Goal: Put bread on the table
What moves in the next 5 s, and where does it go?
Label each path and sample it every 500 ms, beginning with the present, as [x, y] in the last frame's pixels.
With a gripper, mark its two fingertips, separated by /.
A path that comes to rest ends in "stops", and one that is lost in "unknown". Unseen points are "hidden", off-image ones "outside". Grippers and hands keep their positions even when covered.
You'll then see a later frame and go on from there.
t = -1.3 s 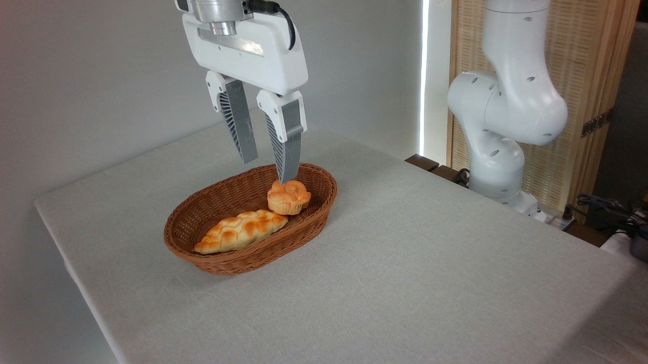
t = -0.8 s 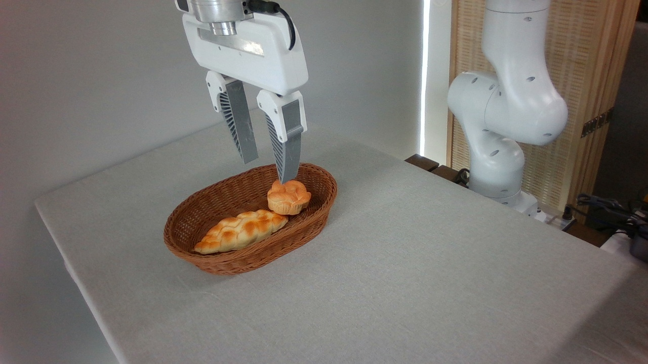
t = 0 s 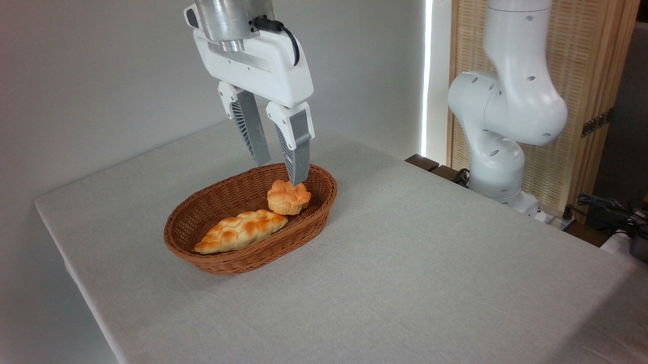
round orange bread bun: [289, 197] [289, 197] [289, 197] [289, 198] [289, 199] [290, 200] [286, 191] [298, 222] [307, 269] [303, 307] [303, 307]
robot gripper: [262, 165]/[298, 185] [264, 169]/[295, 190] [266, 173]/[292, 194] [268, 182]/[291, 201] [271, 191]/[291, 208] [274, 198]/[289, 211] [271, 189]/[282, 201] [280, 218]/[294, 231] [288, 254]/[308, 272] [288, 275]/[313, 299] [270, 211]/[306, 232]

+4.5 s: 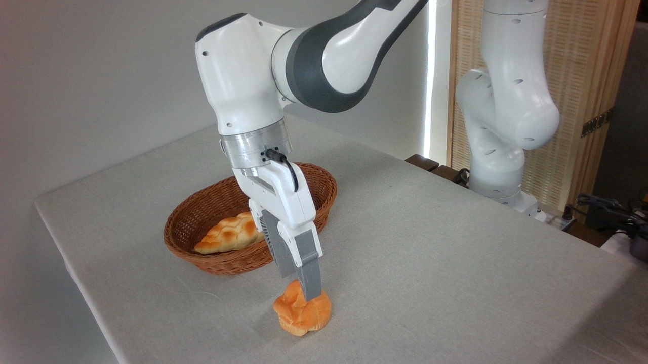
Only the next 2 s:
robot gripper: [288, 275]/[313, 299] [270, 211]/[306, 232] [260, 175]/[303, 194] stops

